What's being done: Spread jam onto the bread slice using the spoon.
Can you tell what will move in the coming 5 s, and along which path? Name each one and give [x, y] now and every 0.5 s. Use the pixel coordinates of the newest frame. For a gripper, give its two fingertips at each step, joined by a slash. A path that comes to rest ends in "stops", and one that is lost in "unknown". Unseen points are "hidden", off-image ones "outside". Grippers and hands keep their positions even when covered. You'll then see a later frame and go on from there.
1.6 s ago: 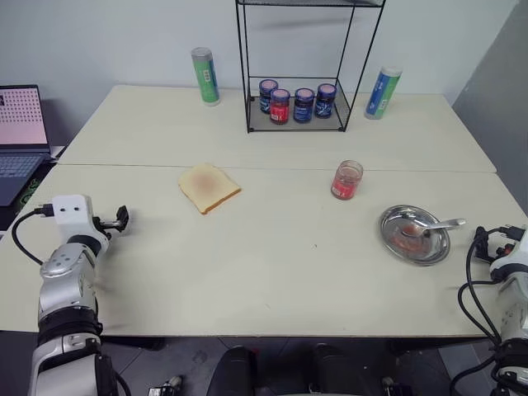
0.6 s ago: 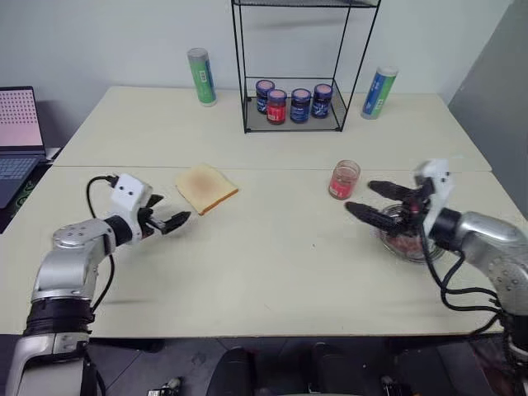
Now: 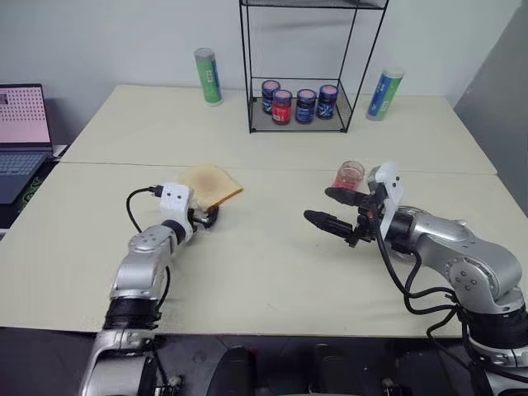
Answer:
bread slice: [208, 187] [204, 184] [200, 180] [216, 190] [261, 216] [296, 238] stops
left gripper: [218, 207]/[183, 196] [209, 202]/[186, 193] [200, 197]/[189, 190] [212, 205]/[206, 199] [249, 229]/[245, 223] [280, 251]/[275, 241] [271, 262]/[261, 238] [252, 271]/[248, 233] [328, 242]/[323, 197] [341, 242]/[331, 200] [340, 240]/[329, 200]
right gripper: [304, 214]/[324, 191] [304, 212]/[325, 189] [304, 210]/[326, 187] [313, 209]/[335, 187] [331, 212]/[354, 189] [345, 214]/[369, 191] [348, 215]/[373, 193] [385, 222]/[407, 207] [458, 230]/[465, 227] [451, 221]/[448, 208] [450, 222]/[442, 201]

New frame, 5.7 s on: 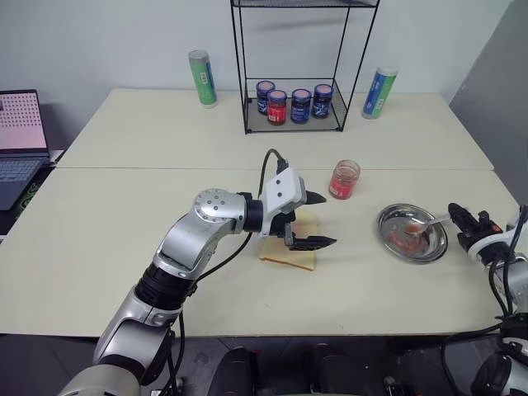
metal spoon: [434, 221] [410, 164] [382, 142] [359, 150] [353, 156] [351, 162] [351, 164] [359, 159] [367, 154] [357, 140] [310, 190]
left gripper: [337, 240]/[327, 200] [317, 209]/[298, 177] [305, 198]/[282, 169] [307, 199]/[283, 170] [307, 200]/[284, 170] [307, 200]/[284, 170] [307, 199]/[284, 169] [309, 198]/[286, 168] [309, 199]/[287, 170] [287, 215]/[268, 183] [259, 252]/[242, 218]
right gripper: [451, 213]/[450, 205] [425, 149]/[425, 139] [389, 125]/[390, 117] [358, 132]/[358, 126] [351, 140]/[352, 133] [351, 147]/[352, 141] [355, 151]/[355, 144] [370, 145]/[370, 137] [382, 144]/[383, 135] [376, 123]/[376, 113] [311, 167]/[312, 161]

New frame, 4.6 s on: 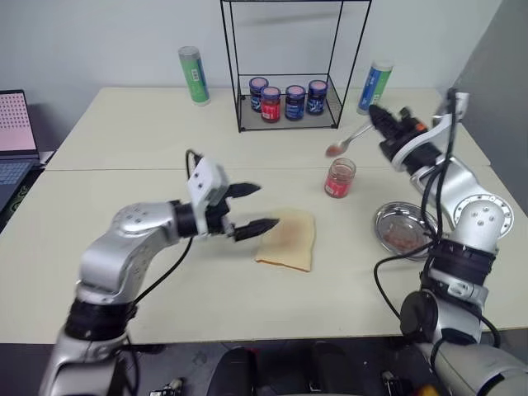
metal spoon: [353, 137] [299, 203] [299, 203] [302, 211] [306, 218] [316, 210] [303, 221] [314, 215] [305, 222] [317, 214] [412, 203]
left gripper: [280, 220]/[262, 187] [254, 260]/[238, 226] [255, 259]/[238, 226] [258, 260]/[242, 226] [262, 260]/[246, 226] [262, 257]/[247, 223] [261, 263]/[246, 229] [261, 266]/[247, 231] [261, 266]/[247, 231] [264, 265]/[251, 229] [322, 244]/[314, 201]
right gripper: [372, 116]/[371, 106] [296, 180]/[297, 175] [292, 182]/[294, 177] [301, 191]/[301, 184] [309, 199]/[309, 192] [323, 189]/[322, 182] [310, 203]/[309, 196] [320, 195]/[320, 189] [309, 204]/[309, 197] [324, 194]/[323, 188] [424, 187]/[424, 178]

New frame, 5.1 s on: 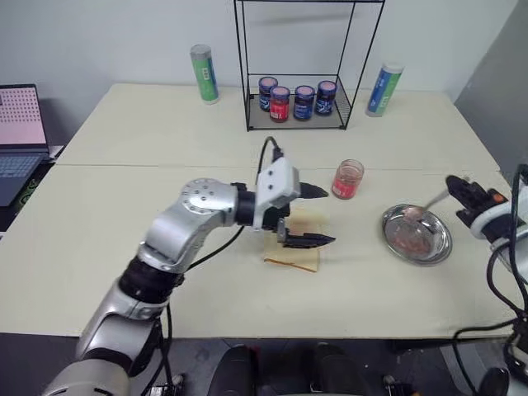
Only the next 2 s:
metal spoon: [435, 200] [434, 219] [432, 220] [430, 222] [428, 224]
left gripper: [336, 239]/[329, 195] [358, 247]/[351, 204] [329, 240]/[320, 200] [299, 233]/[288, 196] [248, 225]/[233, 194]
right gripper: [448, 186]/[448, 177] [448, 208]/[447, 200] [448, 199]/[460, 191] [448, 191]/[472, 183] [403, 214]/[431, 196]

